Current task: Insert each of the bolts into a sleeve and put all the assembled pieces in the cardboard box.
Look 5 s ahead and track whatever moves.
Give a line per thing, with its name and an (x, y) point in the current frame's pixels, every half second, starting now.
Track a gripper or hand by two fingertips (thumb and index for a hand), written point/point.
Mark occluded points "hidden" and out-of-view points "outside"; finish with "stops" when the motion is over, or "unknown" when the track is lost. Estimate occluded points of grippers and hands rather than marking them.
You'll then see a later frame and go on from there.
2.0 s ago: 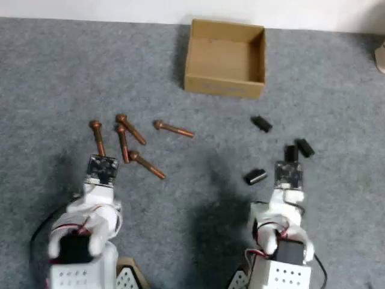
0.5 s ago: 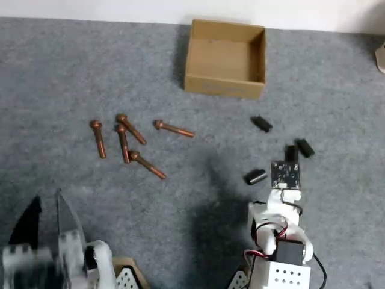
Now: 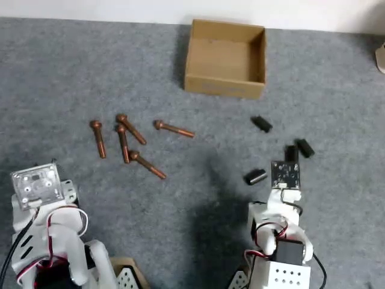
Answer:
copper bolt: (99, 139) (99, 139) (99, 139) hidden (99, 139) (99, 139) (99, 138) (98, 138) (94, 153) (91, 167) (101, 178)
left gripper: (35, 164)/(54, 160) (48, 173)/(68, 170) (54, 158)/(77, 155) (79, 144)/(101, 144) (84, 133)/(107, 132) (84, 131)/(107, 128) (89, 131)/(107, 128) (93, 130)/(101, 129) (90, 143)/(98, 143) (86, 157)/(94, 156) (97, 166)/(106, 166)
right gripper: (280, 184)/(285, 184) (280, 184)/(285, 184) (280, 184)/(285, 184) (280, 184)/(285, 184) (280, 184)/(285, 184) (280, 184)/(285, 184) (280, 184)/(285, 184) (280, 184)/(284, 184) (279, 184)/(283, 184) (277, 184)/(282, 184) (289, 183)/(294, 183)

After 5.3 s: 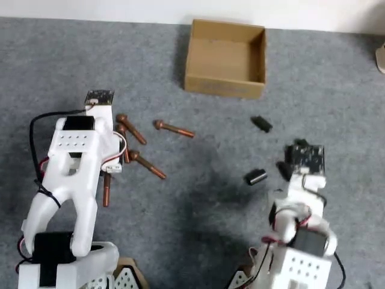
copper bolt: (108, 184) (109, 188) (111, 188) (113, 187) (113, 187) (114, 188) (115, 189) (116, 191) (122, 180) (147, 156) (174, 147)
black sleeve: (305, 148) (305, 148) (305, 148) (305, 148) hidden hidden hidden hidden hidden (227, 176) (219, 176)
black sleeve: (291, 154) (291, 154) (291, 154) (291, 154) (291, 154) (288, 155) (285, 156) (281, 157) stops
left gripper: (104, 172)/(112, 173) (105, 177)/(114, 178) (108, 176)/(116, 177) (109, 176)/(118, 176) (109, 176)/(118, 176) (110, 176)/(118, 177) (111, 177)/(120, 177) (112, 178)/(121, 178) (118, 167)/(126, 167) (142, 142)/(151, 142) (166, 131)/(175, 129)
right gripper: (297, 182)/(302, 183) (309, 155)/(322, 153) (304, 154)/(320, 150) (300, 153)/(317, 146) (298, 153)/(314, 144) (293, 156)/(308, 149) (283, 165)/(296, 159) (273, 174)/(285, 170) (251, 178)/(262, 174) (221, 177)/(232, 172) (213, 177)/(223, 172)

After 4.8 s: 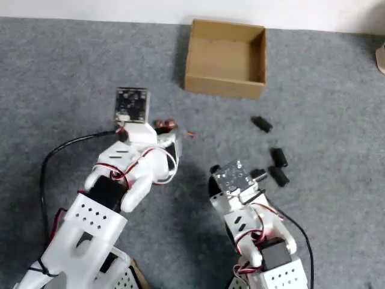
copper bolt: (173, 144) (181, 150) (187, 148) (184, 145) (187, 152) (205, 162) (222, 171) (235, 174) (245, 172) (250, 136) (254, 100)
black sleeve: (219, 175) (217, 175) (209, 174) (199, 176) (199, 176) (211, 174) (224, 172) (235, 171) (245, 170) hidden hidden
left gripper: (168, 129)/(177, 128) (172, 134)/(180, 131) (179, 134)/(187, 131) (176, 131)/(184, 127) (178, 135)/(186, 132) (172, 139)/(193, 138) (166, 144)/(200, 144) (156, 138)/(182, 139) (144, 126)/(148, 128) (146, 129)/(150, 130) (148, 131)/(152, 132)
right gripper: (213, 177)/(224, 172) (211, 176)/(222, 172) (202, 175)/(213, 170) (192, 176)/(203, 171) (192, 176)/(203, 170) (204, 171)/(216, 167) (216, 167)/(228, 164) (227, 165)/(239, 163) (237, 164)/(250, 163) (242, 129)/(255, 128) (247, 94)/(260, 93)

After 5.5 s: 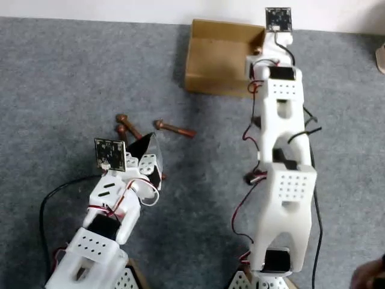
copper bolt: (259, 64) (258, 55) (250, 72) hidden hidden (263, 76) stops
black sleeve: hidden (257, 51) hidden hidden hidden (264, 76) stops
cardboard box: (226, 59) (226, 59) (229, 58) (235, 61) stops
right gripper: (253, 58)/(265, 58) (252, 48)/(264, 48) (244, 67)/(257, 67) (249, 71)/(266, 71) (258, 78)/(277, 77) (277, 91)/(295, 90) (279, 106)/(297, 103) (267, 118)/(286, 112) (257, 126)/(275, 117) (248, 131)/(266, 120) (247, 126)/(265, 118)
hand on the right: (354, 284)/(362, 270) (345, 276)/(364, 258) (329, 255)/(355, 246) (363, 280)/(364, 264) outside outside outside outside outside outside outside

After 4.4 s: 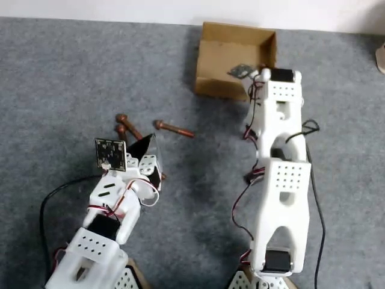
black sleeve: hidden hidden hidden hidden hidden (254, 125) (253, 125) (255, 133) (255, 139) (253, 143) (250, 143)
left gripper: (151, 134)/(155, 134) (151, 134)/(155, 134) (151, 134)/(155, 134) (149, 139)/(153, 139) (148, 144)/(152, 144) (146, 149)/(151, 149) (138, 153)/(145, 153) (133, 150)/(142, 149) (137, 154)/(148, 151) (142, 160)/(155, 154) (138, 160)/(150, 150)
right gripper: (248, 132)/(266, 121) (247, 126)/(265, 117) (249, 125)/(265, 120) (249, 124)/(263, 121) (248, 123)/(261, 121) (248, 122)/(260, 122) (247, 122)/(259, 122) (249, 129)/(261, 130) (250, 135)/(261, 136) (248, 139)/(259, 139) (244, 139)/(256, 140)

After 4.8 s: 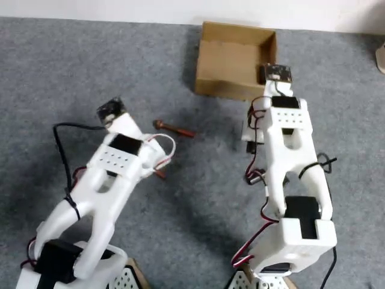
copper bolt: (147, 164) (147, 164) (147, 164) (148, 162) (147, 161) (143, 169) (142, 172) (159, 157) (179, 129) (194, 122) (199, 124)
black sleeve: (251, 143) (247, 143) (246, 143) (246, 143) (246, 144) (241, 150) (231, 161) (229, 160) (226, 158) (221, 152) (218, 151)
left gripper: (140, 161)/(153, 152) (134, 158)/(144, 147) (129, 157)/(138, 146) (132, 158)/(141, 147) (136, 159)/(142, 151) (132, 166)/(138, 159) (133, 166)/(140, 161) (152, 148)/(160, 145) (172, 116)/(180, 114) (188, 108)/(196, 106) (192, 110)/(201, 106)
right gripper: (246, 139)/(257, 140) (242, 139)/(253, 140) (241, 139)/(252, 140) (241, 139)/(252, 140) (240, 141)/(252, 141) (236, 146)/(247, 147) (224, 158)/(236, 156) (221, 158)/(234, 155) (219, 156)/(231, 153) (215, 150)/(226, 146) (210, 150)/(222, 145)

